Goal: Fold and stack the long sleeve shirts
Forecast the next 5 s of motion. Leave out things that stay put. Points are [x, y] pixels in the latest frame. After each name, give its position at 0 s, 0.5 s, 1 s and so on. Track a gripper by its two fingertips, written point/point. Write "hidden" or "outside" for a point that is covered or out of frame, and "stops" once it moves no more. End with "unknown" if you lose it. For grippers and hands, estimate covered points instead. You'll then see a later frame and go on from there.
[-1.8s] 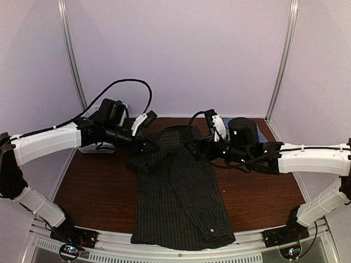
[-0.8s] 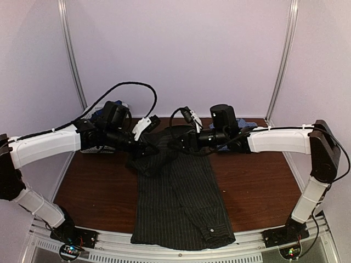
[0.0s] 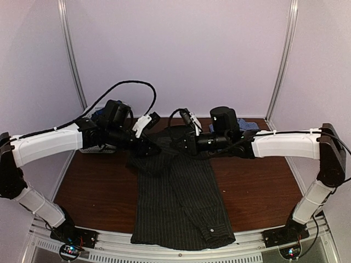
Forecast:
dark pinstriped long sleeve shirt: [179, 191] [180, 188] [180, 189] [180, 191] [180, 191] [178, 188] [176, 183] [175, 182] [174, 182] [174, 181] [176, 177]
left gripper: [161, 149]/[160, 151] [153, 135]/[151, 137] [142, 165]/[140, 167] [135, 191]/[134, 193] [136, 207]/[134, 210] [136, 209]/[133, 211] [132, 199]/[130, 202] [129, 205]/[126, 208] [126, 212]/[123, 215] [128, 212]/[126, 215] [135, 212]/[132, 215]
right gripper: [171, 144]/[173, 147] [207, 122]/[208, 125] [211, 132]/[212, 135] [203, 149]/[204, 152] [186, 164]/[188, 167] [179, 164]/[181, 167] [178, 159]/[180, 161] [177, 153]/[179, 156] [175, 147]/[176, 150] [175, 120]/[176, 123] [181, 90]/[182, 93]

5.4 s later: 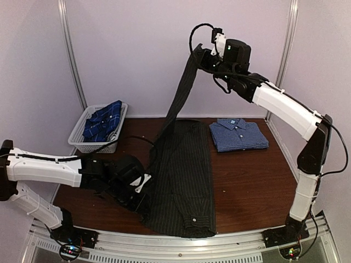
dark pinstriped long sleeve shirt: [182, 170] [185, 170] [187, 171] [187, 176] [186, 180] [184, 181] [182, 177] stops
left gripper: [149, 214]/[146, 216] [167, 213]/[164, 216] [179, 215]/[176, 218] [187, 215]/[183, 218] [186, 211]/[183, 214] [169, 204]/[166, 208] [164, 210]/[161, 213] [160, 195]/[158, 198] [156, 172]/[154, 175] [158, 169]/[156, 172] [163, 158]/[161, 161]
right gripper: [197, 54]/[197, 58] [203, 55]/[203, 58] [203, 57]/[203, 61] [191, 87]/[192, 90] [176, 131]/[178, 134] [169, 154]/[170, 157] [164, 147]/[166, 150] [168, 127]/[169, 130] [173, 128]/[174, 132] [177, 155]/[179, 158] [193, 139]/[194, 142]

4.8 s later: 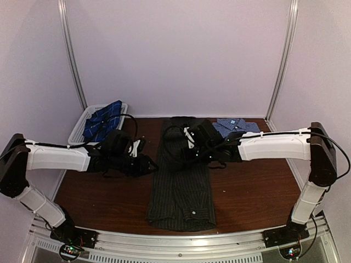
left gripper: [159, 167]/[157, 170] [168, 148]/[166, 150] [173, 139]/[171, 141] [175, 137]/[173, 140] [174, 133]/[173, 136] [169, 135]/[167, 138] [160, 130]/[158, 132] [158, 163]/[156, 165] [162, 189]/[159, 191] [160, 190]/[158, 193] [158, 191]/[156, 193]
right gripper: [180, 158]/[182, 161] [208, 116]/[210, 120] [223, 103]/[224, 107] [228, 111]/[230, 114] [228, 110]/[229, 113] [193, 140]/[195, 143] [170, 177]/[173, 181] [178, 184]/[180, 189] [186, 182]/[191, 192] [193, 182]/[198, 192] [196, 182]/[201, 192]

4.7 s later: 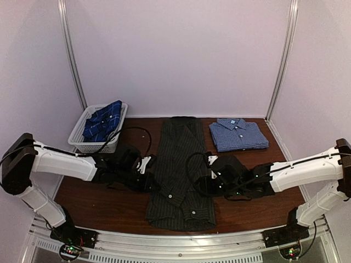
left gripper: [161, 188]/[159, 190] [156, 194]/[154, 196] [153, 198]/[151, 200] [153, 202]/[151, 204] [153, 195]/[151, 198] [163, 157]/[161, 160] [175, 144]/[173, 147] [177, 142]/[175, 145] [172, 135]/[170, 138] [155, 145]/[153, 148] [141, 171]/[139, 174]
right gripper: [195, 182]/[199, 192] [197, 182]/[202, 192] [200, 183]/[205, 194] [201, 186]/[206, 197] [200, 175]/[205, 185] [196, 150]/[200, 158] [193, 151]/[197, 156] [194, 151]/[197, 155] [196, 149]/[198, 153] [197, 162]/[202, 169] [199, 176]/[204, 185]

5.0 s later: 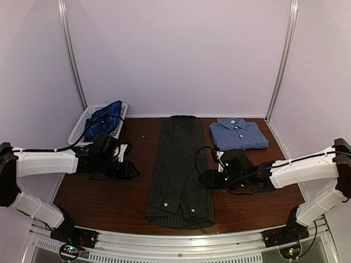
left gripper: [140, 173]/[138, 176] [144, 192]/[142, 195] [138, 205]/[137, 208] [142, 209]/[141, 212] [147, 213]/[145, 216] [148, 214]/[146, 216] [148, 214]/[146, 217] [148, 214]/[146, 217] [150, 213]/[149, 216] [152, 211]/[150, 214] [149, 206]/[148, 208]
right gripper: [199, 178]/[205, 186] [199, 186]/[206, 197] [198, 198]/[206, 209] [199, 203]/[207, 214] [200, 209]/[207, 220] [200, 210]/[207, 221] [200, 210]/[207, 221] [197, 209]/[204, 220] [195, 210]/[202, 221] [193, 210]/[200, 221] [193, 212]/[198, 220]

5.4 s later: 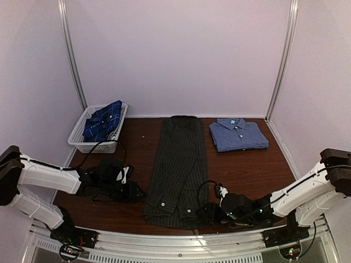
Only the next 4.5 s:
dark pinstriped long sleeve shirt: [179, 175] [178, 177] [176, 180] [175, 182] [175, 182] [175, 180] [176, 167] [177, 156] [176, 160] [174, 169]
left gripper: [146, 195]/[145, 197] [147, 203]/[145, 206] [146, 211]/[144, 214] [146, 215]/[143, 218] [147, 212]/[145, 215] [148, 207]/[146, 209] [150, 180]/[148, 182] [155, 160]/[154, 162] [154, 171]/[153, 173] [153, 176]/[152, 178]
right gripper: [196, 212]/[199, 218] [197, 214]/[200, 219] [194, 219]/[198, 223] [194, 221]/[197, 225] [197, 221]/[200, 225] [198, 215]/[200, 218] [201, 180]/[203, 183] [198, 157]/[200, 160] [193, 168]/[194, 170] [193, 175]/[195, 178]

